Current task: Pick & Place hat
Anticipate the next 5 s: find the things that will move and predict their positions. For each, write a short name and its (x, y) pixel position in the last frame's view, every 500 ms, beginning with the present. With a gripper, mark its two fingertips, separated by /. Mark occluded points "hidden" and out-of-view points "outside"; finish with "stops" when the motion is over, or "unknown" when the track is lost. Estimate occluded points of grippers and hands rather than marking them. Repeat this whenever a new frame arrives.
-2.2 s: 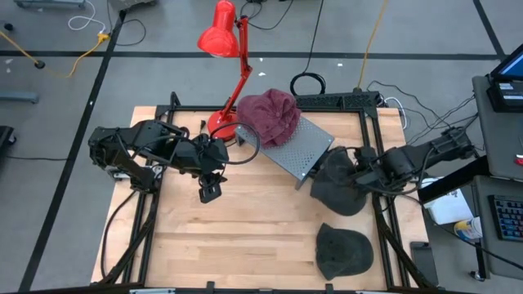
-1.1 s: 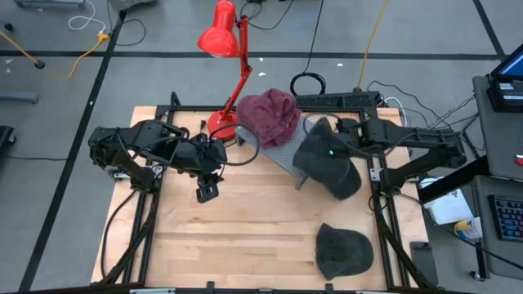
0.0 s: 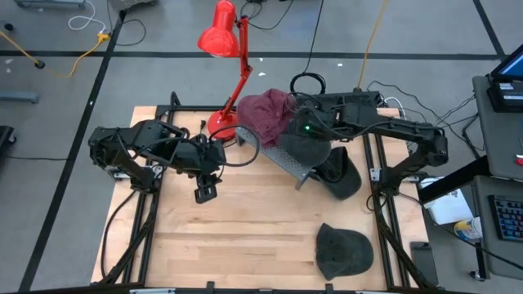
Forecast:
robot's right gripper: (315, 130)/(315, 130) (308, 135)/(309, 135) (306, 135)/(313, 136) (312, 130)/(321, 132) (326, 148)/(335, 147) (332, 160)/(339, 157) (337, 173)/(343, 168) (338, 177)/(345, 170) (337, 193)/(345, 186) (341, 194)/(348, 188) (334, 198)/(340, 192)

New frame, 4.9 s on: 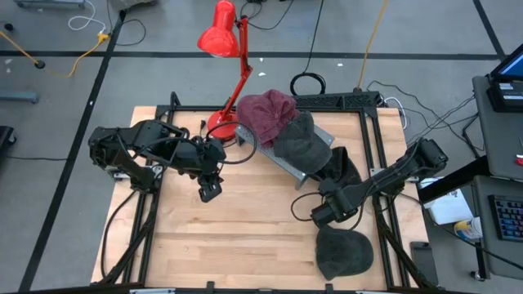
dark grey baseball cap: (337, 173) (336, 173) (333, 185) (330, 198) (316, 207) (285, 213) (264, 194) (261, 183) (271, 181) stops
robot's left gripper: (219, 171)/(223, 181) (219, 171)/(223, 181) (219, 171)/(223, 181) (219, 170)/(223, 181) (219, 172)/(222, 182) (219, 178)/(220, 190) (198, 168)/(197, 182) (178, 168)/(177, 184) (178, 175)/(176, 190) (198, 178)/(195, 195) (228, 183)/(223, 199)
robot's right gripper: (337, 198)/(343, 191) (332, 196)/(338, 189) (343, 192)/(344, 191) (352, 202)/(353, 202) (356, 227)/(356, 227) (313, 232)/(313, 232) (286, 218)/(286, 217) (283, 211)/(282, 210) (290, 210)/(289, 209) stops

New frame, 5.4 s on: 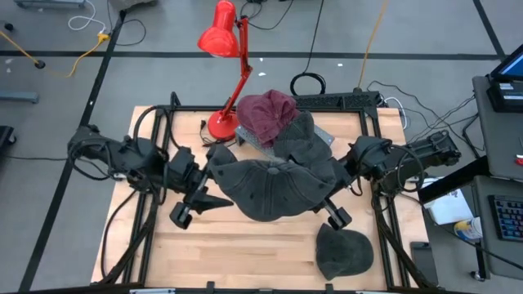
dark grey baseball cap: (272, 185) (269, 186) (260, 175) (250, 161) (263, 176) (275, 190) (282, 195) (288, 199) (296, 202) (313, 201) (315, 182)
robot's left gripper: (240, 189)/(232, 204) (241, 202)/(238, 208) (234, 200)/(233, 201) (219, 192)/(218, 193) (230, 206)/(230, 206) (246, 214)/(246, 214) (247, 212)/(247, 213) (248, 211)/(247, 211) (248, 198)/(248, 206) (239, 200)/(241, 211) (239, 202)/(238, 213)
robot's right gripper: (286, 210)/(286, 209) (283, 206)/(282, 205) (277, 194)/(273, 184) (308, 185)/(304, 168) (319, 179)/(314, 161) (316, 180)/(312, 162) (304, 183)/(300, 166) (310, 185)/(310, 183) (325, 202)/(324, 200) (328, 195)/(328, 194) (327, 164)/(327, 163)

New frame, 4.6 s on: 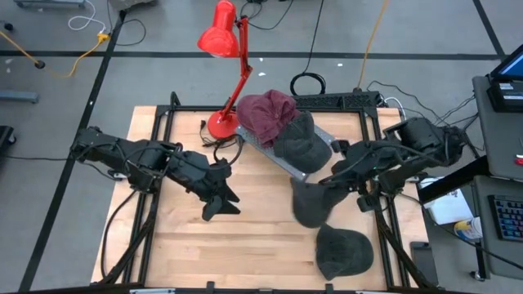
dark grey baseball cap: (316, 201) (315, 177) (314, 159) (312, 151) (310, 146) (308, 146) (307, 145) (306, 141) stops
robot's left gripper: (239, 201)/(240, 213) (239, 201)/(239, 211) (241, 199)/(241, 208) (241, 199)/(241, 208) (240, 199)/(241, 208) (241, 200)/(241, 208) (240, 200)/(241, 208) (239, 202)/(239, 210) (239, 202)/(238, 211) (240, 198)/(239, 208) (243, 192)/(242, 201)
robot's right gripper: (330, 189)/(329, 188) (327, 159)/(327, 157) (334, 136)/(334, 135) (331, 125)/(331, 124) (322, 124)/(321, 123) (310, 118)/(309, 118) (299, 114)/(297, 113) (307, 115)/(303, 104) (317, 135)/(327, 129) (327, 143)/(337, 146) (322, 164)/(330, 168)

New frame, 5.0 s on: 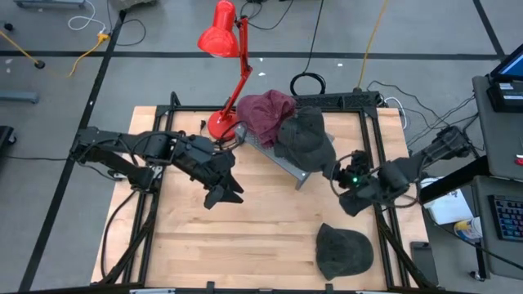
robot's right gripper: (322, 164)/(330, 168) (328, 164)/(335, 166) (326, 159)/(331, 162) (327, 155)/(333, 157) (327, 163)/(333, 164) (325, 195)/(330, 192) (353, 231)/(355, 226) (353, 233)/(356, 226) (341, 241)/(346, 232) (337, 245)/(341, 237) (335, 237)/(335, 237)

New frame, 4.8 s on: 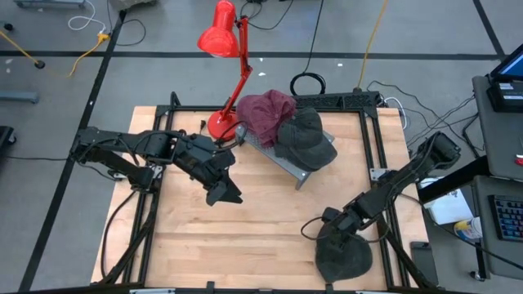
dark grey baseball cap: (342, 254) (327, 243) (317, 226) (304, 207) (295, 190) (290, 172) (285, 154) (283, 150) (281, 150) (273, 172) (265, 199)
robot's left gripper: (241, 194)/(242, 202) (242, 190)/(243, 199) (243, 191)/(244, 198) (247, 191)/(248, 198) (250, 190)/(250, 199) (251, 188)/(251, 201) (251, 173)/(253, 187) (256, 162)/(259, 177) (260, 173)/(260, 174) (252, 183)/(252, 184) (241, 218)/(240, 219)
robot's right gripper: (339, 241)/(339, 240) (328, 230)/(329, 230) (324, 214)/(324, 214) (313, 189)/(313, 189) (298, 179)/(298, 179) (291, 156)/(291, 156) (303, 138)/(303, 138) (297, 136)/(297, 136) (298, 135)/(298, 135) (307, 163)/(305, 158) (331, 175)/(325, 164)

